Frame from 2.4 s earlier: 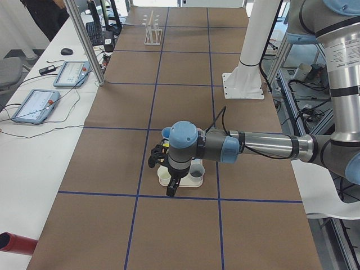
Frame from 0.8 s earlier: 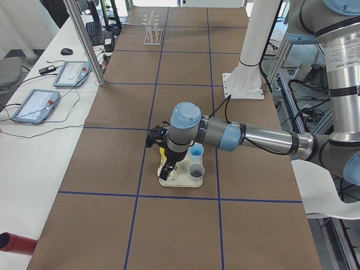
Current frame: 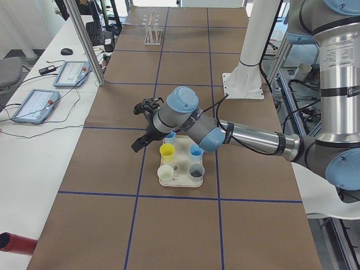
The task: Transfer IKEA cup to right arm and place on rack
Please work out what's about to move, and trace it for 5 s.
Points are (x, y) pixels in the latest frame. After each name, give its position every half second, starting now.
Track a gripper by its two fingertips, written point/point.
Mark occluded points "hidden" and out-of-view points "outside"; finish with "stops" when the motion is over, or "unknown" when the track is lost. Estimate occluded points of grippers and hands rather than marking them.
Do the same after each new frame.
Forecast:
cream cup: (165, 174) (165, 174) (165, 174) (165, 174) (165, 174) (165, 174) (165, 174) (160, 171) (154, 167) (152, 145) (152, 118)
robot's left gripper: (136, 150)/(152, 140) (138, 160)/(154, 149) (148, 172)/(162, 160) (153, 180)/(165, 168) (155, 181)/(165, 171) (159, 178)/(164, 173) (160, 176)/(162, 174) (162, 171)/(162, 170) (153, 168)/(153, 168) (140, 159)/(141, 159) (145, 125)/(145, 125)
robot's right gripper: (178, 4)/outside (180, 12)/(178, 9) (182, 15)/(179, 12) (182, 15)/(179, 12) (182, 15)/(179, 13) (182, 15)/(179, 13) (182, 15)/(179, 13) (182, 15)/(179, 13) (180, 15)/(177, 12) (176, 13)/(172, 10) (175, 13)/(168, 10)

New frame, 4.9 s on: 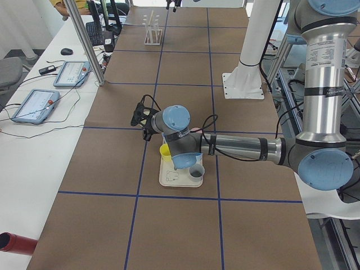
cream cup: (152, 123) (156, 90) (160, 65) (164, 56) (169, 47) (173, 40) (174, 41) stops
robot's left gripper: (144, 130)/(144, 129) (157, 95)/(157, 95) (161, 71)/(161, 71) (162, 59)/(162, 59) (171, 51)/(171, 51) (178, 47)/(178, 47) (179, 48)/(179, 48) (181, 49)/(181, 49) stops
robot's right gripper: (175, 12)/(168, 10) (171, 19)/(165, 17) (171, 30)/(163, 27) (178, 43)/(168, 39) (185, 50)/(174, 45) stops

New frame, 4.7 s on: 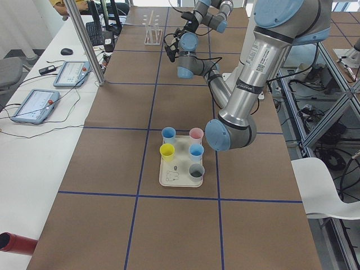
cream cup: (176, 42) (176, 42) (176, 42) (176, 42) (176, 42) (173, 41) (167, 37) (158, 29) (157, 19) (157, 10) (157, 5)
robot's left gripper: (181, 51)/(181, 51) (181, 52)/(181, 52) (181, 52)/(181, 52) (182, 53)/(181, 50) (183, 60)/(179, 47) (177, 73)/(175, 57) (174, 88)/(176, 72) (172, 106)/(177, 91) stops
robot's right gripper: (186, 51)/(175, 46) (186, 50)/(175, 46) (185, 50)/(176, 46) (185, 50)/(176, 46) (184, 50)/(176, 46) (183, 49)/(175, 46) (172, 42)/(165, 38) (161, 26)/(154, 20) (158, 8)/(150, 4) (160, 0)/outside (161, 5)/(154, 4)

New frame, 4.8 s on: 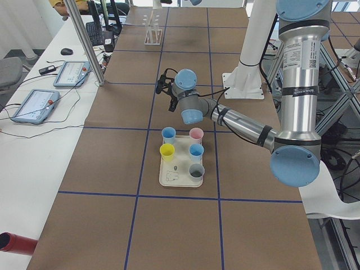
cream cup: (157, 4) (157, 7) (157, 11) (157, 14) (158, 17) (158, 19) (158, 21) stops
robot's left gripper: (172, 107)/(177, 92) (172, 107)/(177, 92) (172, 107)/(177, 92) (172, 107)/(177, 92) (172, 107)/(177, 92) (172, 107)/(177, 92) (172, 107)/(177, 92) (172, 108)/(177, 93) (162, 120)/(170, 106) (154, 143)/(163, 130) (151, 144)/(160, 131)
robot's right gripper: (161, 3)/(154, 2) (161, 5)/(154, 5) (161, 8)/(154, 7) (161, 10)/(154, 10) (161, 12)/(154, 12) (161, 13)/(155, 14) (162, 14)/(154, 14) (162, 13)/(153, 13) (164, 17)/(155, 13) (170, 24)/(161, 16) (174, 29)/(166, 22)

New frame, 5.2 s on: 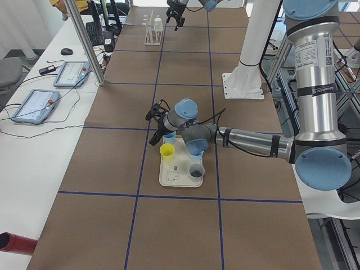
yellow cup: (167, 152) (167, 152) (167, 152) (167, 152) (167, 151) (158, 142) (161, 98) (171, 69) (183, 44) (188, 40) (191, 40)
robot's left gripper: (151, 142)/(160, 129) (152, 157)/(160, 144) (158, 160)/(167, 147) (163, 157)/(167, 151) (164, 154)/(164, 153) (154, 145)/(154, 145) (159, 106)/(159, 106) (172, 69)/(172, 69) (187, 49)/(187, 48) (192, 47)/(192, 47) (192, 50)/(192, 49)
robot's right gripper: (176, 31)/(169, 24) (180, 34)/(172, 28) (180, 34)/(172, 28) (180, 34)/(172, 28) (180, 35)/(172, 28) (182, 37)/(173, 31) (184, 42)/(174, 37) (189, 47)/(179, 43) (195, 53)/(183, 50) (200, 55)/(187, 52) (201, 55)/(188, 52)

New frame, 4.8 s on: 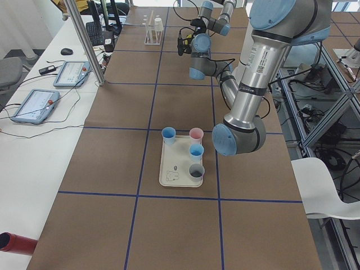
yellow cup: (191, 40) (191, 41) (191, 42) (192, 43) (192, 43) (192, 43) (191, 43) (182, 42) (173, 36) (163, 24) (157, 17)
robot's left gripper: (192, 49)/(192, 48) (192, 51)/(192, 50) (193, 52)/(193, 52) (193, 54)/(193, 53) (193, 54)/(193, 53) (193, 53)/(193, 52) (192, 57)/(192, 47) (183, 72)/(185, 57) (173, 92)/(178, 77) (172, 97)/(178, 83) (173, 95)/(178, 81)
robot's right gripper: (201, 55)/(188, 52) (202, 54)/(189, 52) (204, 53)/(191, 51) (204, 53)/(191, 51) (202, 52)/(190, 50) (200, 53)/(191, 51) (200, 53)/(191, 51) (192, 52)/(184, 49) (180, 40)/(173, 36) (168, 25)/(161, 21) (157, 12)/(150, 8)

